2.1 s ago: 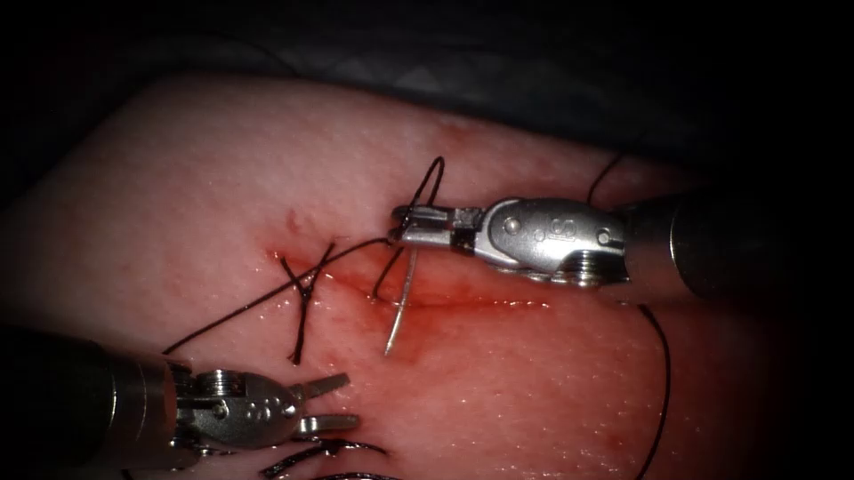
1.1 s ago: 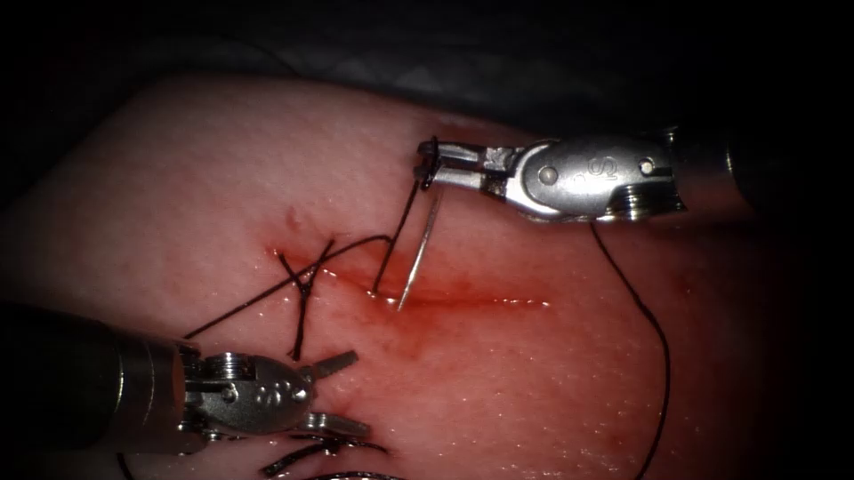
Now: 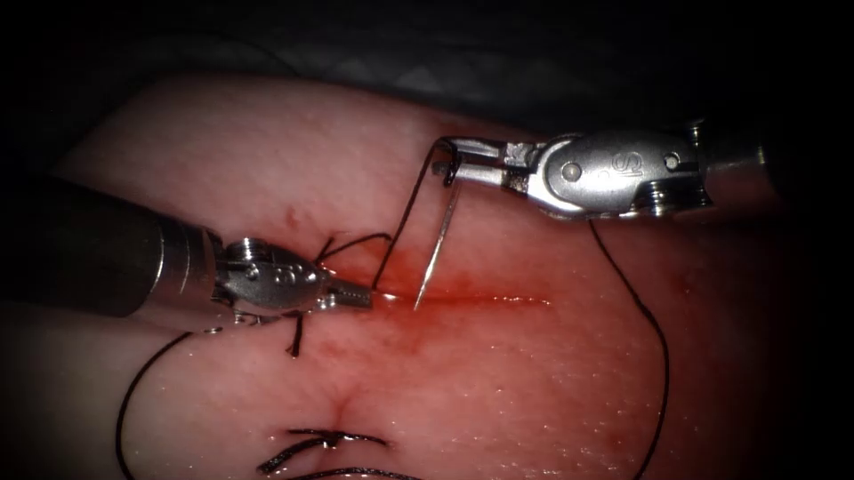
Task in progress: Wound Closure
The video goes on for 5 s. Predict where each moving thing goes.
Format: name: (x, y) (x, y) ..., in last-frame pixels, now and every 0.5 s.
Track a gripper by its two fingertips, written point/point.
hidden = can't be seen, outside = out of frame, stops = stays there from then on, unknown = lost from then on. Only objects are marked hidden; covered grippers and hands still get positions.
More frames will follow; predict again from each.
curved suture needle: (439, 233) (429, 246) (414, 269) (407, 275) (397, 262) (386, 244) (363, 267) (363, 264) (371, 251) (375, 236) (372, 226)
black suture thread: (390, 328) (388, 329) (384, 331) (378, 331) (373, 331) (370, 331) (364, 331) (376, 331) (382, 329) stops
left gripper: (371, 293)/(371, 303) (372, 292)/(368, 300) (367, 287)/(360, 293) (360, 286)/(351, 299) (355, 287)/(346, 301) (351, 288)/(342, 303) (339, 274)/(332, 303) (332, 233)/(330, 324) (319, 278)/(319, 325) (326, 319)/(327, 336) (335, 345)/(334, 361)
right gripper: (438, 143)/(434, 169) (428, 157)/(423, 183) (410, 180)/(406, 207) (403, 188)/(398, 213) (391, 182)/(386, 206) (378, 172)/(372, 195) (348, 215)/(343, 239) (354, 212)/(348, 233) (360, 197)/(354, 220) (361, 179)/(355, 202) (357, 164)/(352, 187)

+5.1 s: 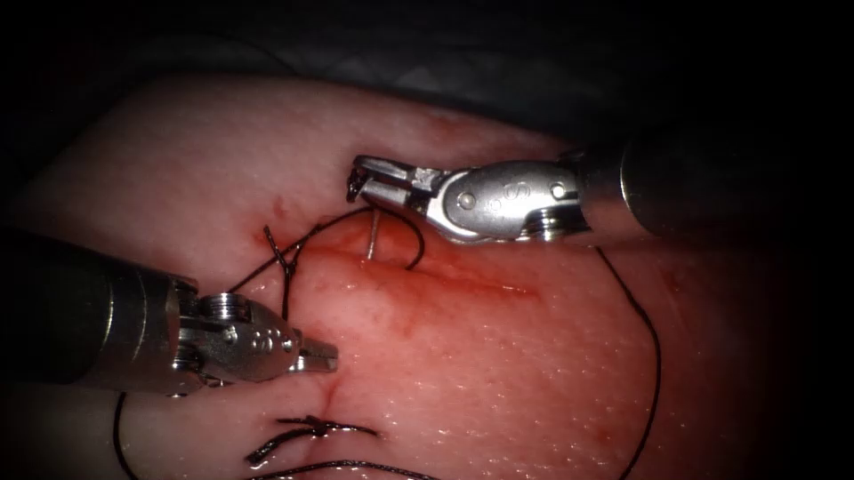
curved suture needle: (371, 224) (373, 207) (373, 202) (369, 197) (366, 198) (370, 199) (368, 205) (359, 217) (350, 229) (313, 260) (318, 259)
left gripper: (336, 351)/(335, 367) (342, 346)/(341, 362) (344, 353)/(342, 371) (341, 357)/(339, 375) (335, 357)/(334, 375) (332, 357)/(330, 376) (328, 362)/(327, 380) (324, 372)/(323, 389) (320, 383)/(319, 399) (322, 368)/(320, 387) (323, 369)/(321, 387)
right gripper: (356, 161)/(351, 184) (358, 136)/(353, 155) (353, 122)/(349, 137) (350, 115)/(346, 129) (349, 124)/(344, 139) (354, 137)/(349, 150) (351, 153)/(348, 163) (339, 173)/(336, 181) (327, 192)/(324, 199) (312, 278)/(310, 285) (313, 282)/(311, 289)

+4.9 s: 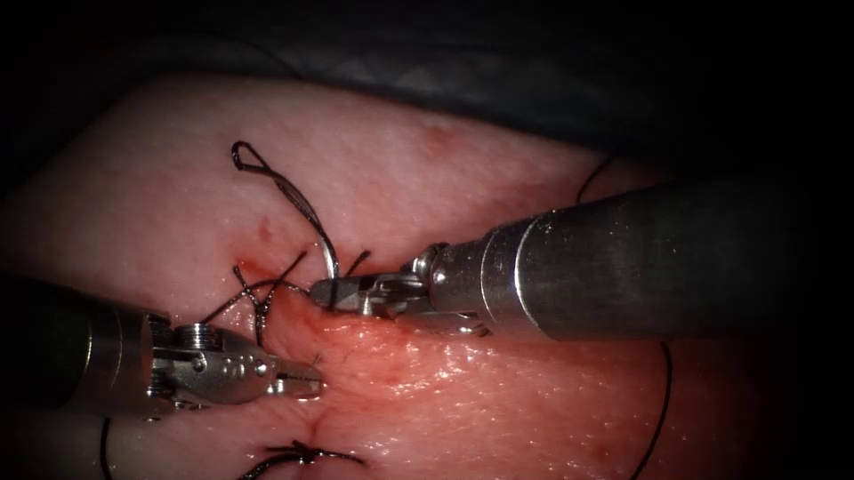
curved suture needle: (315, 264) (328, 237) (348, 221) (354, 214) (356, 210) (362, 211) (361, 233) (348, 265) (345, 272) (351, 263) (357, 255)
black suture thread: (374, 333) (378, 321) (381, 317) (383, 315) (384, 314) (385, 315) (385, 324) (383, 333) stops
left gripper: (322, 375)/(320, 392) (327, 348)/(326, 367) (321, 347)/(320, 366) (320, 348)/(318, 366) (319, 349)/(318, 367) (319, 352)/(318, 371) (317, 364)/(316, 383) (317, 367)/(316, 387) (318, 358)/(316, 378) (318, 347)/(316, 366) (324, 331)/(322, 355)
right gripper: (312, 288)/(310, 295) (318, 257)/(315, 265) (358, 182)/(335, 209) (351, 165)/(332, 188) (333, 163)/(323, 175) (326, 166)/(323, 173) (325, 191)/(323, 198) (313, 232)/(310, 238) (328, 235)/(321, 245) (363, 212)/(349, 226) (397, 199)/(378, 217)

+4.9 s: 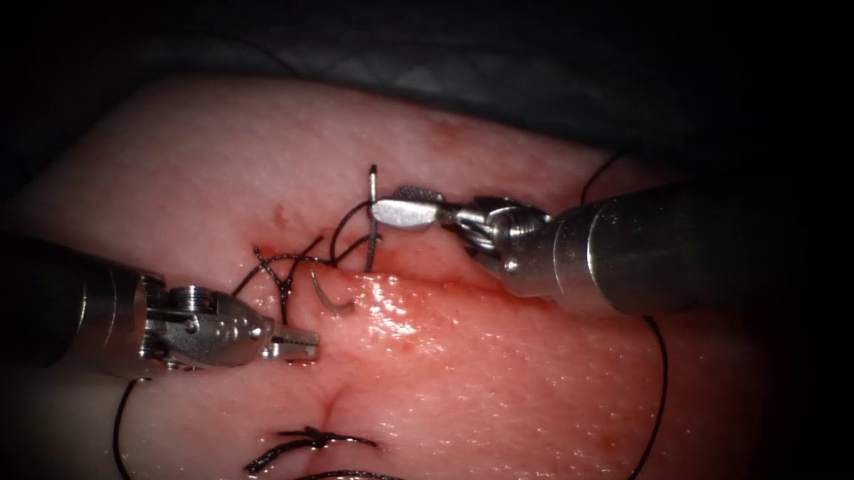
curved suture needle: (356, 256) (360, 253) (363, 249) (367, 247) (374, 260) (346, 255) (318, 250) (271, 204) (193, 97) (165, 76) (212, 182)
black suture thread: (387, 333) (388, 333) (390, 333) (390, 333) (390, 336) (386, 338) (382, 339) (379, 331) (376, 307) (376, 292) (382, 289)
left gripper: (318, 337)/(316, 356) (349, 304)/(346, 351) (380, 271)/(376, 347) (391, 283)/(378, 340) (396, 287)/(392, 309) (375, 279)/(371, 297) (354, 272)/(350, 285) (323, 220)/(320, 237) (277, 99)/(275, 137) (256, 84)/(255, 132) (272, 226)/(272, 268)
right gripper: (391, 193)/(371, 211) (420, 219)/(406, 243) (448, 245)/(440, 276) (464, 251)/(458, 292) (448, 319)/(448, 377) (432, 315)/(426, 374) (417, 310)/(403, 370) (406, 308)/(389, 368) stops

